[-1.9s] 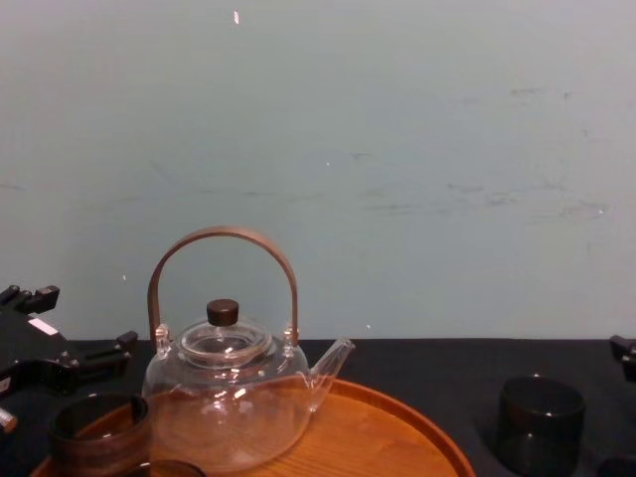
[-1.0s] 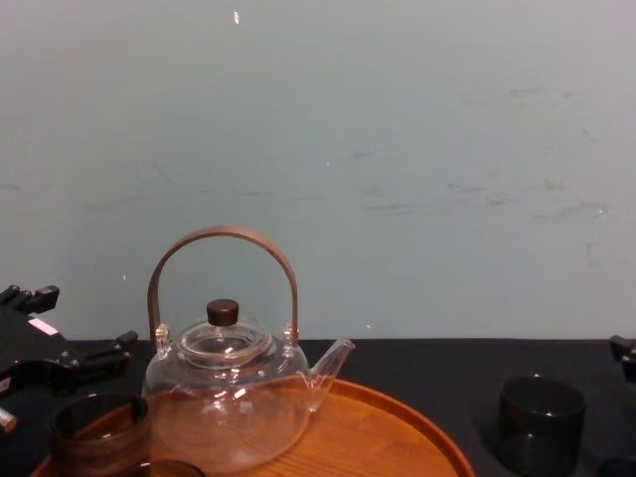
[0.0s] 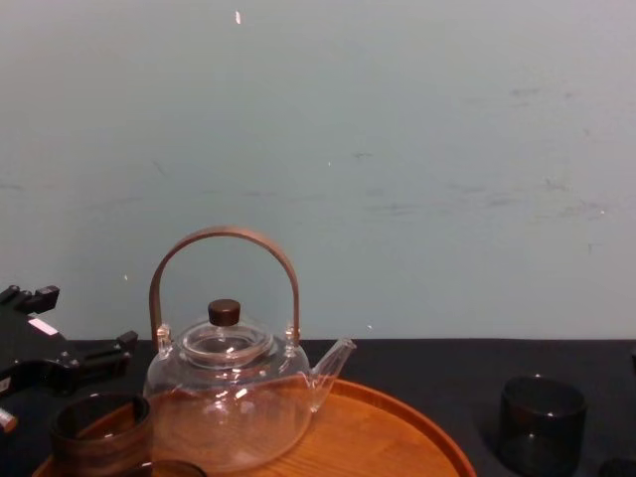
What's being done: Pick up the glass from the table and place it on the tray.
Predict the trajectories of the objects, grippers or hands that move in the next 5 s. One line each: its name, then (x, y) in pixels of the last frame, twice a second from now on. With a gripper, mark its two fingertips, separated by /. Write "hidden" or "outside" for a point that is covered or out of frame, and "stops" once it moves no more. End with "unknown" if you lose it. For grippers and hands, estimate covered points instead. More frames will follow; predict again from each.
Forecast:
dark tinted glass: (622, 474) (622, 474) (622, 474) (622, 474) (622, 474) (622, 474) (622, 474) (620, 474) (619, 474) (607, 457) (593, 436)

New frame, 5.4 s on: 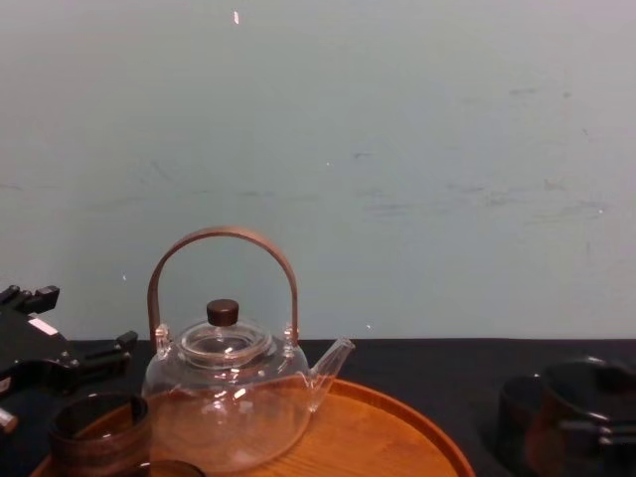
dark tinted glass: (582, 419) (466, 419) (369, 424) (352, 448) (334, 471) hidden hidden hidden hidden hidden hidden
right gripper: (563, 437)/(599, 379) (443, 442)/(482, 378) (344, 448)/(384, 385) (330, 461)/(368, 426) (316, 474)/(351, 468) (311, 475)/(351, 475) (308, 475)/(354, 475) (326, 473)/(373, 470) (405, 451)/(456, 437) (484, 430)/(539, 403) (553, 422)/(605, 382)

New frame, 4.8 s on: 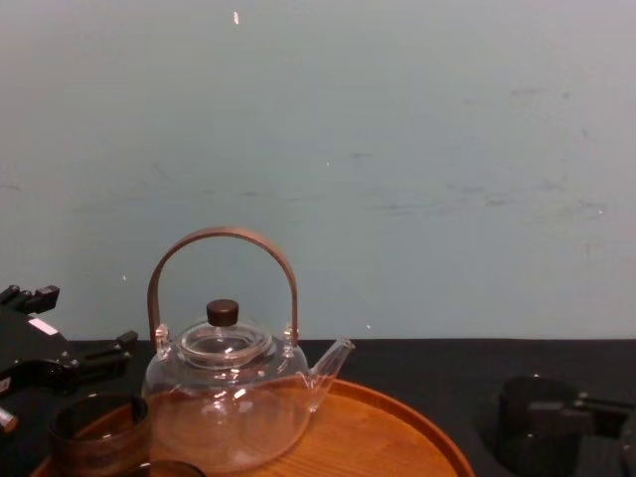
dark tinted glass: (541, 426) (541, 426) (541, 426) (541, 426) (541, 426) (541, 426) (541, 426) (541, 424) (541, 423) (535, 405) (500, 342)
right gripper: (532, 417)/(588, 383) (584, 429)/(630, 381) (604, 432)/(634, 388) (583, 433)/(625, 396) (554, 433)/(609, 400) (533, 425)/(586, 396) (518, 423)/(570, 392) (513, 420)/(562, 391) (514, 417)/(558, 390) (510, 399)/(554, 372) (479, 337)/(523, 308)

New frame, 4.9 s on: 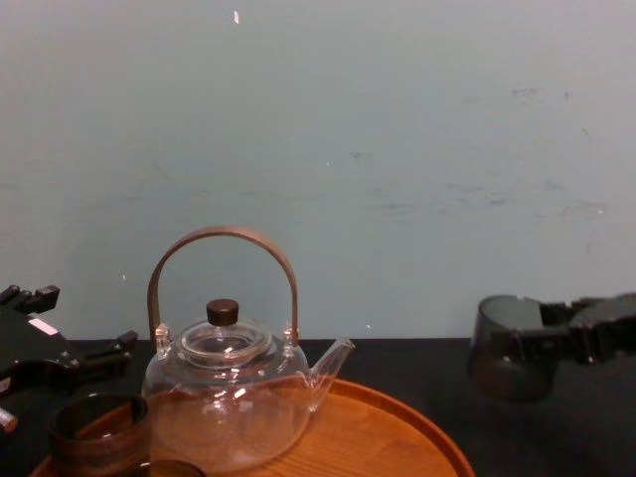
dark tinted glass: (515, 348) (440, 318) (379, 368) (379, 397) (379, 427) (380, 446) stops
right gripper: (493, 343)/(537, 315) (421, 314)/(467, 281) (358, 366)/(403, 326) (357, 398)/(402, 357) (356, 431)/(401, 389) (355, 451)/(402, 407) (354, 452)/(404, 407) (354, 454)/(405, 407) (385, 455)/(436, 406) (460, 425)/(506, 380) (544, 347)/(597, 315)

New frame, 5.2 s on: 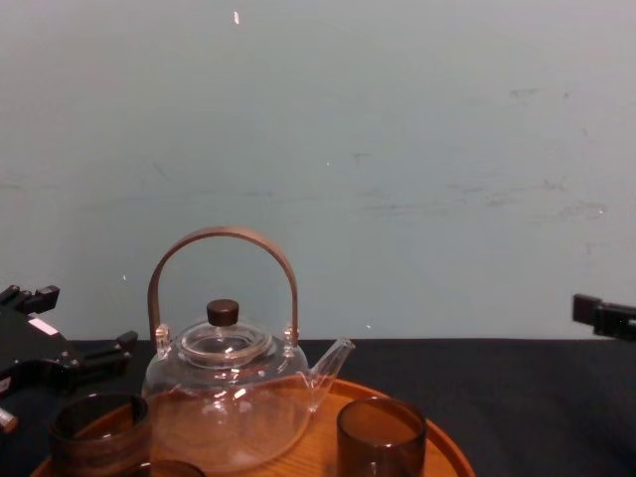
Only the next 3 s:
right gripper: (575, 308)/(634, 283) (591, 335)/(634, 307) (587, 350)/(634, 323) stops

